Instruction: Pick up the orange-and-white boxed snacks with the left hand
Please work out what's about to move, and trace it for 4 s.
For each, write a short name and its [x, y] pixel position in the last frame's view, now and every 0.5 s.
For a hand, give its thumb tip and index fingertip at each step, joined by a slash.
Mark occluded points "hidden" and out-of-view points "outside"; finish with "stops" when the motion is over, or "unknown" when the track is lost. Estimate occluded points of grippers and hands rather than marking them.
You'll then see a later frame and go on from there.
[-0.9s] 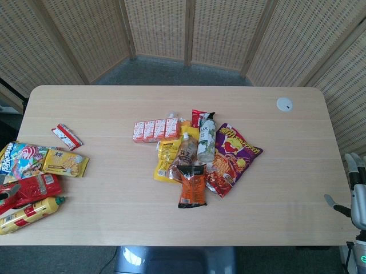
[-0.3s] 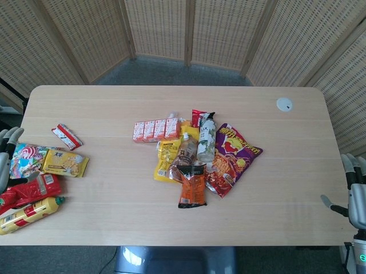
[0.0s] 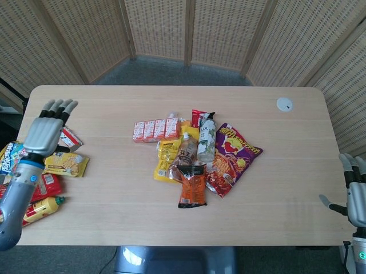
orange-and-white boxed snacks: [156, 130] [156, 130] [156, 130] [156, 130] [155, 130] [152, 131] [148, 128] [145, 112] [143, 103]
brown drink bottle: [183, 158] [183, 158] [183, 158] [183, 158] [182, 158] [180, 161] [178, 164] stops
left robot hand: [79, 146]/[77, 102] [121, 137]/[131, 99] [145, 139]/[154, 103] [154, 144]/[165, 110] [159, 145]/[170, 114] [157, 144]/[167, 116] [154, 140]/[164, 113] [149, 128]/[159, 97] [146, 122]/[156, 89]

